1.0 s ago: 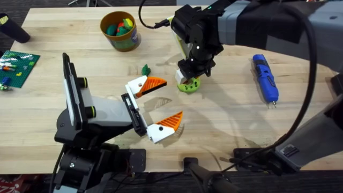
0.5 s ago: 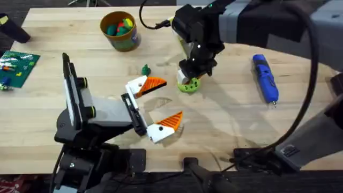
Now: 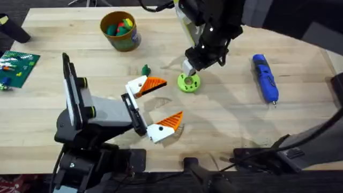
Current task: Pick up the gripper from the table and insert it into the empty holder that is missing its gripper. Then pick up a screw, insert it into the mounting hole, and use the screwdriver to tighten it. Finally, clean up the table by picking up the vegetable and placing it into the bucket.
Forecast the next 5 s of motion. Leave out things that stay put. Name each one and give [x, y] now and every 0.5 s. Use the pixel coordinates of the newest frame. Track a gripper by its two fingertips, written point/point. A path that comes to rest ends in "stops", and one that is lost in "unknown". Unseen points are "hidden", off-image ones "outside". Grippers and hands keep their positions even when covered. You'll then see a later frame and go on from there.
right gripper: [191, 75]/[197, 72] [192, 85]/[197, 81] [192, 88]/[197, 85] stops

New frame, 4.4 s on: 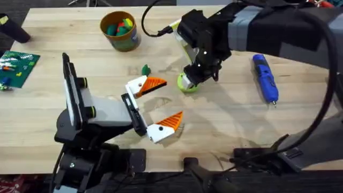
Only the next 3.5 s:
small black screw: hidden hidden hidden hidden hidden [192, 82] [194, 72] [197, 56]
right gripper: [191, 87]/[196, 84] [192, 87]/[196, 85] [192, 87]/[195, 85] [193, 86]/[195, 85] [193, 86]/[195, 85] [192, 83]/[194, 82] [194, 72]/[195, 71] [197, 55]/[198, 54]

